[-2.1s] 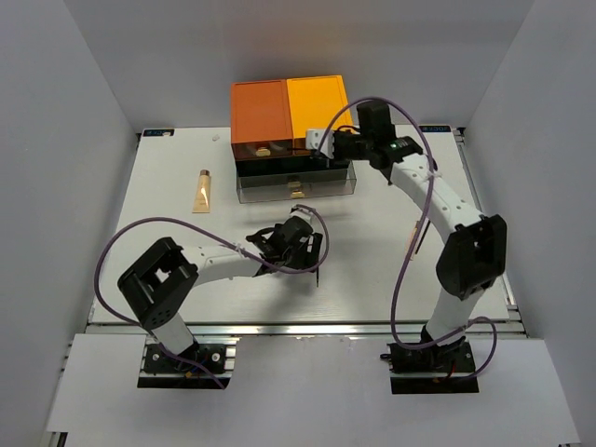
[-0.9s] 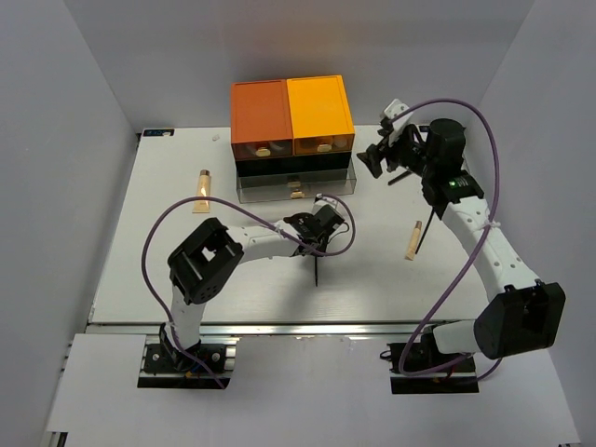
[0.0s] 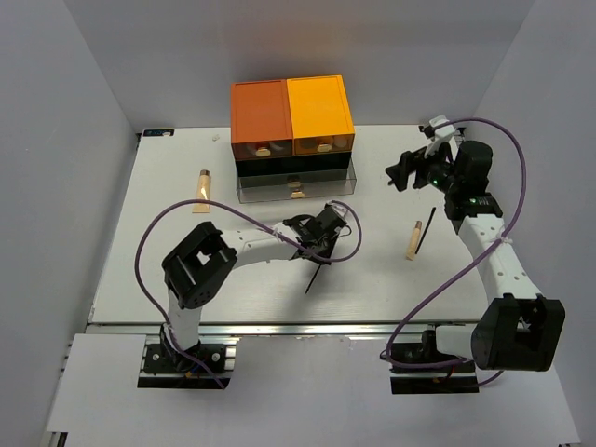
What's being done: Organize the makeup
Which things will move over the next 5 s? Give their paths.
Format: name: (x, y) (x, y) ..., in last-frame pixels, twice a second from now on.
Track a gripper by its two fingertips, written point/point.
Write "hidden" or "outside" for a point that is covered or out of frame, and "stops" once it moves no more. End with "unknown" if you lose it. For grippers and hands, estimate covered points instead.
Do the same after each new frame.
thin black makeup brush: (319, 268) (332, 237) (312, 196) hidden hidden hidden hidden hidden hidden hidden hidden
thin black makeup brush: (426, 231) (426, 231) (426, 231) (426, 231) (426, 231) (426, 231) (426, 231) (426, 231) (426, 231) (434, 230) (421, 186)
robot's left gripper: (325, 258)/(325, 258) (341, 223)/(341, 223) (323, 172)/(323, 172) (306, 148)/(306, 148) (310, 154)/(311, 158) (303, 129)/(314, 151) (259, 137)/(291, 143) (259, 201)/(281, 192) (261, 203)/(283, 193) (260, 204)/(282, 194) (256, 208)/(277, 197)
robot's right gripper: (387, 168)/(410, 157) (402, 165)/(419, 159) (399, 171)/(417, 165) (397, 178)/(415, 172) (396, 182)/(415, 175) (402, 187)/(419, 184) (426, 203)/(441, 207) (427, 220)/(437, 223) (430, 222)/(436, 223) (437, 223)/(437, 223) (425, 169)/(425, 169)

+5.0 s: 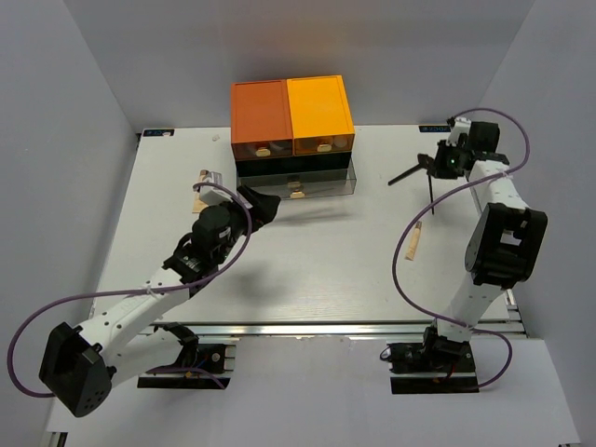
thin black makeup brush: (430, 189) (337, 155) hidden hidden hidden hidden hidden hidden hidden hidden hidden
robot's left gripper: (256, 208)/(278, 197) (252, 210)/(272, 199) (247, 212)/(266, 200) (246, 214)/(265, 201) (246, 216)/(265, 203) (246, 217)/(265, 204) (247, 218)/(266, 205) (251, 221)/(270, 209) (250, 222)/(270, 210) stops
robot's right gripper: (428, 172)/(428, 172) (327, 150)/(327, 150) (287, 169)/(287, 169) (297, 176)/(296, 165) (344, 102)/(363, 90) (411, 138)/(435, 149) (402, 142)/(414, 128) (409, 177)/(407, 160) (403, 184)/(400, 168) (403, 186)/(400, 173) (409, 198)/(406, 188)

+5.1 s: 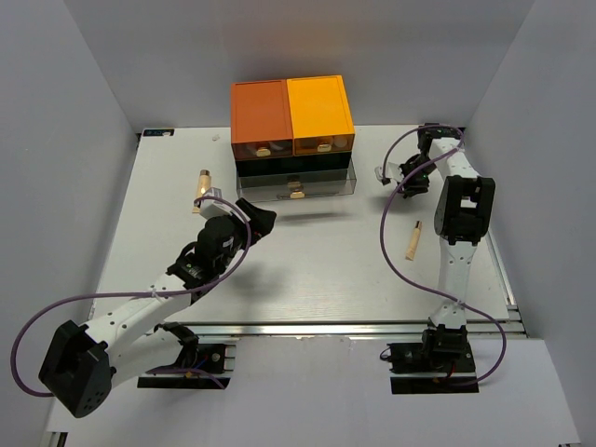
black fan brush: (418, 180) (422, 185) (425, 191) (420, 189) (385, 164) (309, 161) (307, 175) (300, 181) hidden hidden hidden
wide translucent drawer with gold handle: (295, 182) (295, 182) (295, 182) (295, 182) (295, 182) (295, 182) (295, 182) (295, 182) (295, 181) (293, 168) (293, 166)
robot's left gripper: (253, 225)/(274, 213) (253, 224)/(273, 212) (253, 225)/(274, 213) (253, 225)/(274, 212) (248, 221)/(269, 209) (241, 217)/(262, 205) (237, 218)/(257, 206) (239, 219)/(256, 207) (237, 220)/(257, 207) (236, 220)/(256, 207) (251, 217)/(257, 212)
robot's right gripper: (410, 198)/(406, 188) (410, 197)/(409, 192) (410, 197)/(410, 190) (406, 197)/(406, 196) (366, 147)/(366, 146) (287, 152)/(287, 151) (291, 165)/(294, 152) (293, 183)/(293, 183) (300, 205)/(300, 205) (298, 172)/(298, 172) (299, 173)/(299, 173)

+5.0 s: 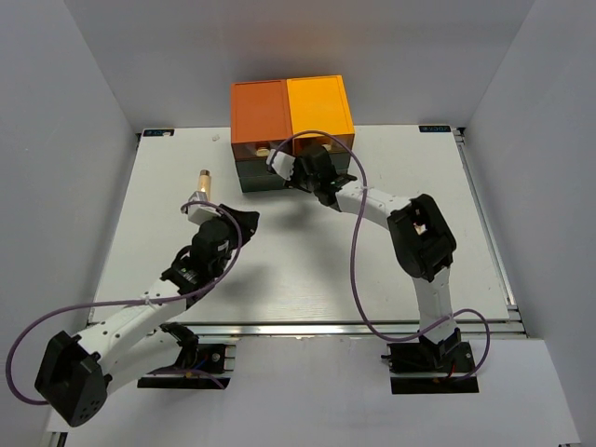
slim beige tube: (413, 240) (413, 240) (413, 240) (413, 240) (413, 240) (413, 240) (413, 240) (413, 240) (411, 237) (389, 214) (322, 178)
wide translucent drawer with gold handle: (293, 181) (293, 181) (293, 181) (293, 181) (294, 187) (294, 196) (294, 202) stops
robot's left gripper: (251, 217)/(257, 212) (277, 219)/(286, 206) (289, 202)/(294, 188) (294, 190)/(296, 177) (295, 186)/(296, 179) (297, 206)/(298, 199) (293, 217)/(295, 198) (263, 212)/(272, 196) (197, 219)/(221, 201) (157, 227)/(173, 203) (165, 219)/(183, 198)
robot's right gripper: (299, 173)/(299, 173) (349, 152)/(364, 131) (354, 185)/(366, 166) (357, 183)/(369, 165) (360, 182)/(373, 165) (363, 193)/(376, 177) (381, 202)/(399, 199) (408, 230)/(424, 232) (411, 235)/(418, 236) (388, 204)/(391, 202) (311, 174)/(311, 170)

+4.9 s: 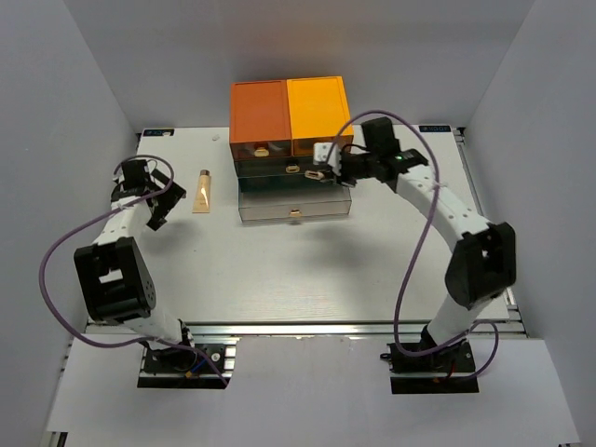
slim beige tube: (325, 178) (305, 181) hidden hidden hidden hidden hidden hidden hidden hidden hidden
wide beige tube: (202, 192) (202, 192) (202, 192) (202, 192) (211, 193) (237, 182) (264, 174) (275, 199) (274, 197) (273, 188) hidden
wide translucent drawer with gold handle: (294, 202) (294, 202) (294, 202) (294, 202) (294, 202) (294, 202) (294, 202) (294, 202) (294, 200) (293, 188) (293, 181)
robot's left gripper: (165, 219)/(182, 197) (169, 205)/(191, 191) (194, 189)/(216, 186) (197, 190)/(207, 189) (194, 199)/(200, 196) (243, 183)/(243, 177) (259, 175)/(257, 166) (261, 171)/(260, 161) (209, 196)/(219, 177) (196, 229)/(210, 211) (199, 232)/(214, 213)
robot's right gripper: (321, 179)/(321, 175) (313, 183)/(309, 164) (347, 177)/(352, 157) (360, 192)/(369, 175) (361, 195)/(370, 178) (360, 200)/(369, 184) (362, 199)/(371, 182) (345, 217)/(344, 207) (300, 231)/(300, 231) (294, 193)/(294, 193) (291, 204)/(291, 200)

